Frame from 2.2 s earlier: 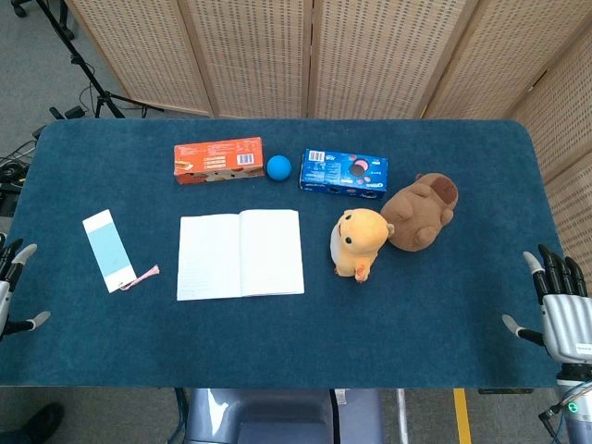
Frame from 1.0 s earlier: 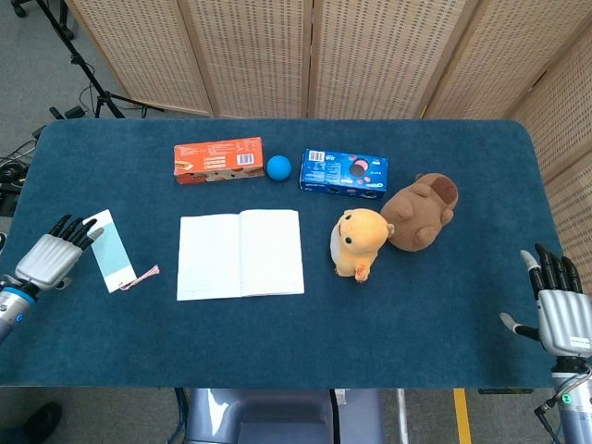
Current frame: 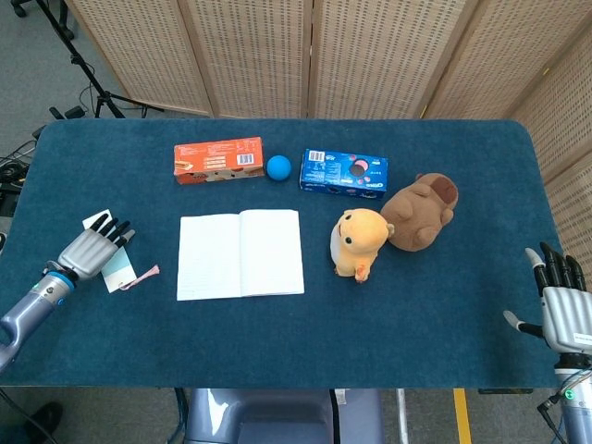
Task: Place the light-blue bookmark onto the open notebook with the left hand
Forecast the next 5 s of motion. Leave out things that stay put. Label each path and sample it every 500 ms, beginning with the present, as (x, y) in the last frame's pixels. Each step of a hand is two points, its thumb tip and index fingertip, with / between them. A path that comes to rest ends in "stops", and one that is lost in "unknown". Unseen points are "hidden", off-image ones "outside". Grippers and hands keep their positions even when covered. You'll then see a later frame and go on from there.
light-blue bookmark with pink tassel: (109, 251) (109, 251) (111, 246) (121, 238) (180, 223) (228, 262) (223, 272) (219, 262) (224, 255) stops
left robot hand: (100, 268)/(134, 231) (105, 261)/(131, 236) (105, 259)/(130, 232) (111, 255)/(137, 226) (172, 240)/(198, 216) (220, 270)/(248, 255) (217, 276)/(242, 264) (214, 271)/(237, 258) (218, 268)/(246, 251) (215, 268)/(251, 243) (199, 275)/(234, 251)
right robot hand: (504, 312)/(526, 249) (504, 312)/(525, 249) (504, 312)/(526, 249) (504, 313)/(527, 250) (507, 313)/(531, 249) (508, 312)/(533, 248) (507, 312)/(531, 248) (508, 311)/(533, 248) (512, 309)/(537, 247) stops

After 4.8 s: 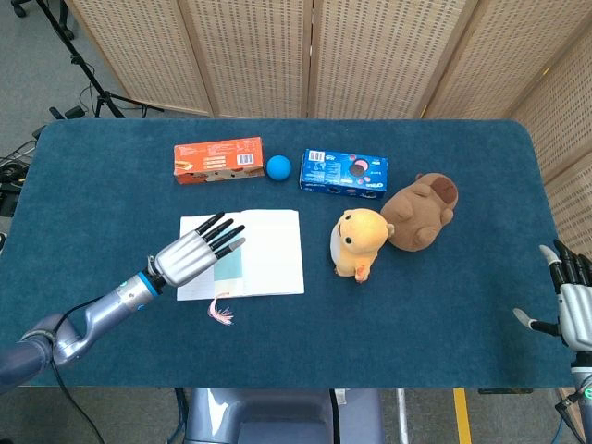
left robot hand: (207, 267)/(245, 240) (188, 287)/(216, 268) (196, 282)/(230, 259) (195, 284)/(230, 260) (202, 286)/(233, 267) (197, 288)/(228, 269) (194, 288)/(226, 269) (198, 289)/(230, 270) (198, 288)/(230, 269) (199, 289)/(230, 270) (191, 288)/(227, 266)

